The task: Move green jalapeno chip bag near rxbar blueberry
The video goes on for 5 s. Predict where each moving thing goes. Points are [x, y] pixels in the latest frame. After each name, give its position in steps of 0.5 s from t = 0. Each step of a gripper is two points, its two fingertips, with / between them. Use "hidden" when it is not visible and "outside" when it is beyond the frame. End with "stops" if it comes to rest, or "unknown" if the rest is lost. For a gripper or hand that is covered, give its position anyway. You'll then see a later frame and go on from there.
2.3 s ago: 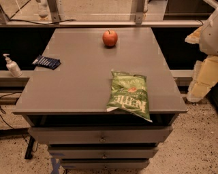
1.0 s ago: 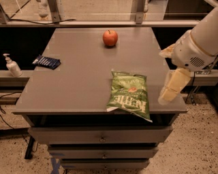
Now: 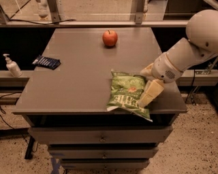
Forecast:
green jalapeno chip bag: [129, 93] [128, 91] [129, 88] [131, 80] [134, 62] [134, 50] [124, 42] [108, 30] [90, 30] [80, 39] [75, 45]
robot gripper: [141, 105]/[140, 73] [138, 100]/[138, 75] [137, 94]/[138, 80] [138, 84]/[139, 79] [142, 67]/[142, 62] [144, 56]/[144, 51] [133, 48]/[133, 44] [116, 38]/[117, 34] [97, 37]/[98, 33] [87, 45]/[88, 41] [82, 50]/[83, 46]

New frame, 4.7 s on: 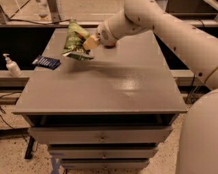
green jalapeno chip bag: [77, 42] [74, 46] [71, 51] [69, 53] [68, 54] stops
robot gripper: [84, 47]/[85, 43] [81, 51]/[82, 47] [78, 55]/[79, 51] [75, 58]/[77, 52] [72, 60]/[76, 50] [69, 63]/[75, 47] [68, 64]/[74, 47] [69, 64]/[75, 47] [69, 64]/[75, 47] [72, 60]/[79, 44] [77, 55]/[84, 39]

